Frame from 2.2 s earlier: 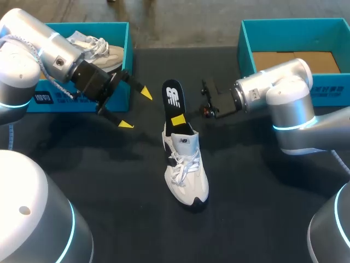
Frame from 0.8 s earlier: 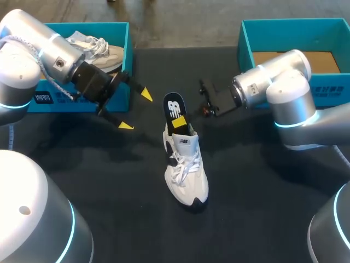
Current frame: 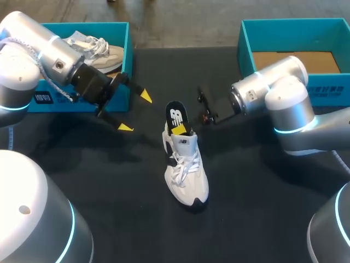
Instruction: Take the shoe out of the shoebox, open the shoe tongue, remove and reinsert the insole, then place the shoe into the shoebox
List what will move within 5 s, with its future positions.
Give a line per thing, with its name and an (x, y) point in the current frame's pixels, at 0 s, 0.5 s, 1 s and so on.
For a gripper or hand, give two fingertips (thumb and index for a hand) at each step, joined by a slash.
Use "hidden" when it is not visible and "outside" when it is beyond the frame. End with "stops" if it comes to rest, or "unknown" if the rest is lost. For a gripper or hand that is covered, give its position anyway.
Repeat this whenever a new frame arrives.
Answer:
black insole with white logo: (182, 146) (183, 146) (183, 151) (183, 155) stops
robot's right gripper: (173, 134)/(173, 133) (174, 124)/(174, 123) (174, 129)/(174, 128) (174, 138)/(174, 138) (172, 129)/(173, 128) (174, 123)/(175, 122) (173, 123)/(173, 123) (175, 130)/(175, 130) (174, 137)/(174, 137) (173, 133)/(174, 133) (171, 128)/(173, 129)

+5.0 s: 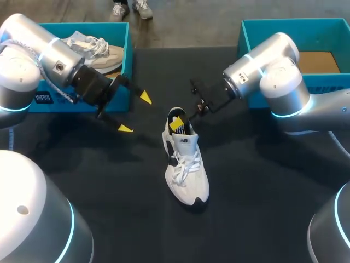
robot's right gripper: (171, 128)/(173, 129) (173, 130)/(174, 131) (172, 125)/(172, 125) (173, 125)/(175, 126) (176, 125)/(178, 126) (179, 128)/(181, 129) (178, 130)/(178, 130) (180, 136)/(180, 137) (176, 133)/(178, 135) (176, 123)/(180, 124) (179, 107)/(184, 108)

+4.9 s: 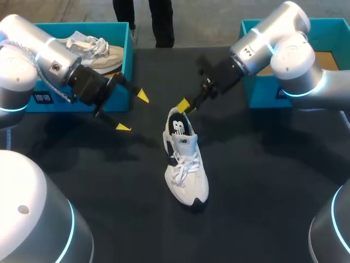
human hand: outside outside outside outside outside outside (133, 6)/(131, 13) (128, 13)/(126, 20) (126, 14)/(123, 21) stops
robot's left gripper: (147, 103)/(131, 128) (145, 100)/(128, 124) (124, 88)/(105, 112) (105, 79)/(87, 103) (91, 68)/(72, 93) (77, 56)/(58, 81) stops
robot's right gripper: (179, 111)/(184, 112) (184, 98)/(185, 98) (191, 95)/(191, 95) (192, 92)/(192, 92) (192, 93)/(192, 93) (185, 96)/(185, 96) (182, 95)/(182, 95) (177, 104)/(177, 104) (180, 126)/(180, 126) (181, 141)/(181, 141) (184, 148)/(184, 148)

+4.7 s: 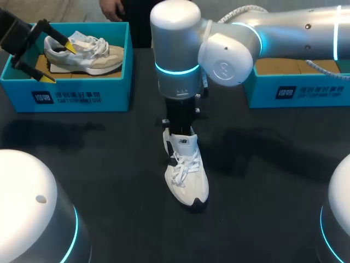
robot's right gripper: (182, 145)/(182, 145) (183, 150)/(183, 150) (184, 150)/(184, 150) (187, 142)/(187, 142) (182, 146)/(182, 146) (181, 142)/(181, 142) (182, 133)/(182, 133) (181, 138)/(181, 138) (178, 137)/(178, 137) (185, 130)/(185, 130) (187, 134)/(187, 134)

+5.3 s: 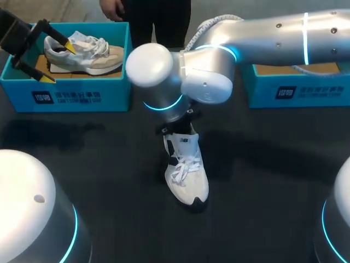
human hand: (124, 13)/(122, 20) (122, 14)/(121, 21) (121, 15)/(119, 22) (114, 18)/(109, 24) (109, 19)/(104, 24) (133, 23)/(130, 29) (144, 25)/(142, 32) (142, 30)/(140, 37) (125, 26)/(122, 34) (121, 24)/(118, 32) (129, 29)/(126, 37)
robot's right gripper: (185, 136)/(185, 136) (180, 135)/(180, 135) (181, 124)/(181, 124) (184, 130)/(184, 130) (184, 132)/(184, 132) (188, 134)/(188, 134) (177, 139)/(186, 138) (169, 142)/(196, 137) (168, 143)/(197, 138) (168, 142)/(198, 137) (167, 145)/(199, 142)

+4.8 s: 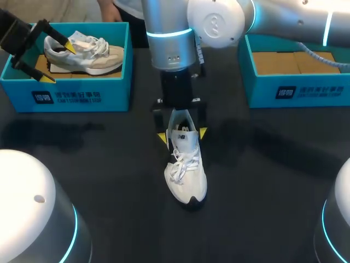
human hand: (121, 24)/(119, 32) (140, 37)/(137, 46) (143, 30)/(141, 37) (147, 31)/(145, 39) (149, 32)/(147, 39) (150, 33)/(148, 40) (149, 33)/(146, 40) (144, 30)/(142, 37) (139, 26)/(137, 34) (110, 23)/(107, 31) (42, 22)/(37, 28)
robot's right gripper: (167, 142)/(199, 138) (170, 151)/(194, 149) (183, 151)/(190, 151) (182, 141)/(188, 140) (178, 142)/(187, 140) (181, 143)/(189, 142) (178, 135)/(188, 133) (178, 136)/(188, 134) (173, 124)/(185, 119) (165, 127)/(187, 109) (174, 124)/(189, 101)

